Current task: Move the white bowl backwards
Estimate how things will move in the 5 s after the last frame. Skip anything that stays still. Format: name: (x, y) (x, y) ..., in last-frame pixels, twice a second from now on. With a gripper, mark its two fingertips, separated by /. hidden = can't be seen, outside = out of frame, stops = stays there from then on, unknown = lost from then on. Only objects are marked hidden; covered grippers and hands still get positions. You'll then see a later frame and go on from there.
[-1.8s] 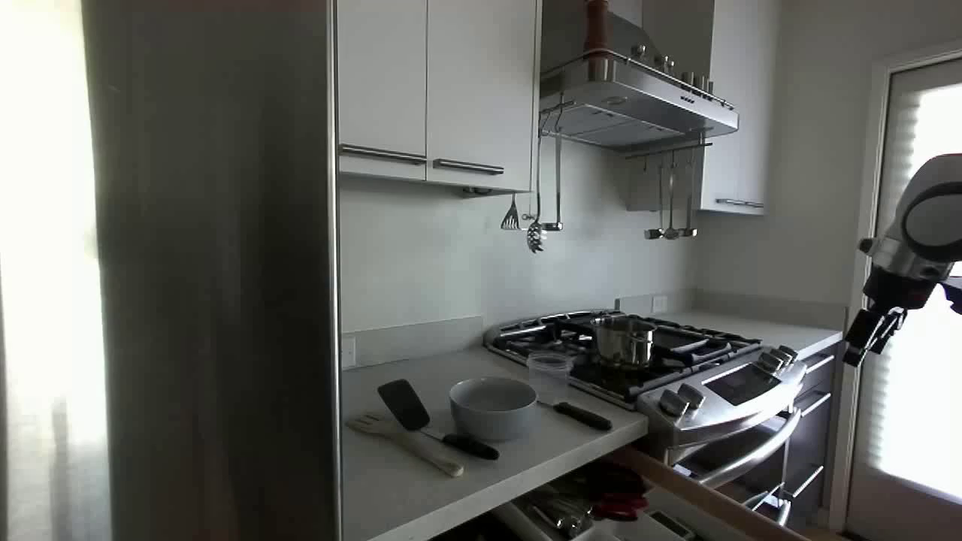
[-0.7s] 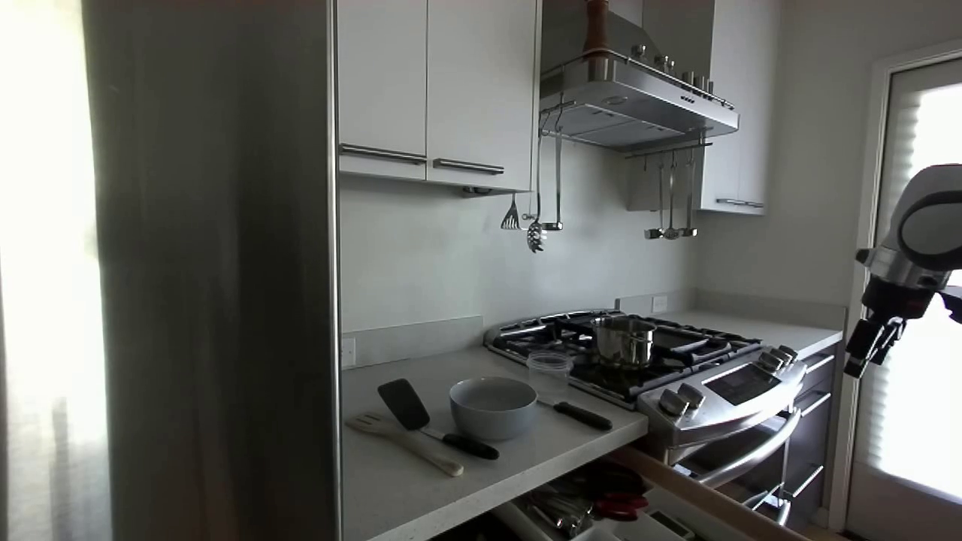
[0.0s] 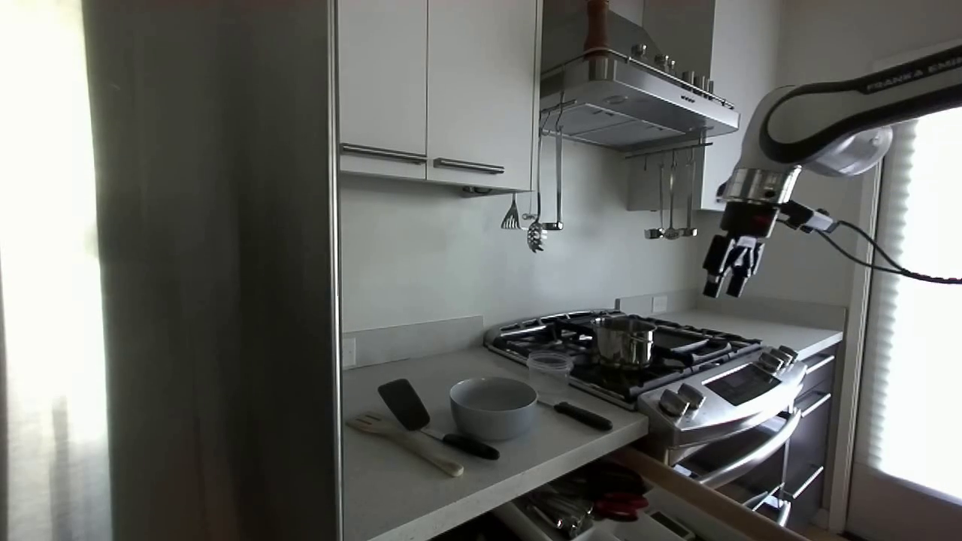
gripper: (732, 297)/(711, 299) (644, 288)/(620, 276) (639, 287)/(615, 274) (610, 320)/(574, 303) (618, 367)/(570, 358) (613, 383)/(564, 378) (604, 383)/(556, 376) (587, 388)/(542, 381) (567, 384)/(524, 378) (553, 391)/(511, 385) (546, 401)/(509, 394)

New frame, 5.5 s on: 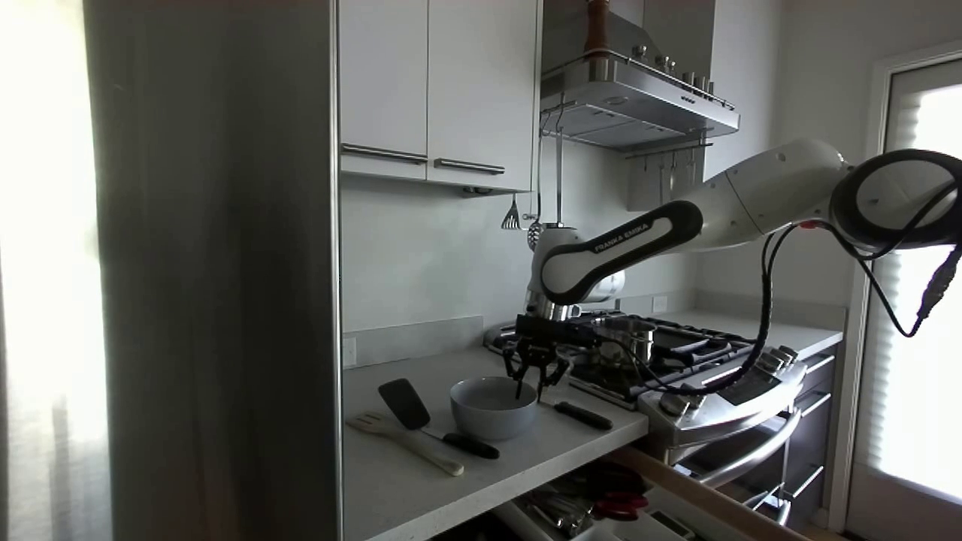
white bowl: (493, 409) (490, 407) (489, 407) (487, 406) (490, 404) (497, 375) (500, 346) (488, 349) (481, 351) stops
gripper: (537, 401)/(518, 398) (533, 403)/(523, 402) (531, 404)/(526, 403) (529, 405)/(526, 404) (531, 404)/(528, 403) (539, 377)/(536, 376) (542, 348)/(539, 348) (528, 346)/(526, 345) (516, 356)/(514, 355) (518, 350)/(516, 350) (519, 359)/(516, 359)

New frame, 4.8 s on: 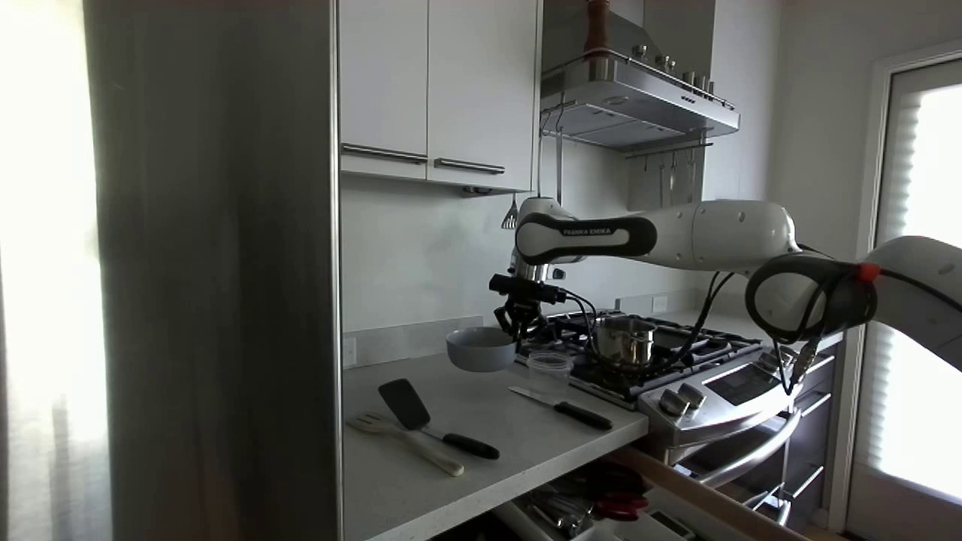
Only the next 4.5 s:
white bowl: (481, 349) (482, 364) (485, 370) stops
gripper: (518, 352)/(516, 352) (517, 371)/(514, 371) (520, 375)/(517, 374) (521, 376)/(519, 375) (522, 375)/(518, 373) (525, 370)/(510, 364) (520, 349)/(487, 337) (517, 323)/(478, 313) (541, 313)/(502, 310) (575, 300)/(545, 303)

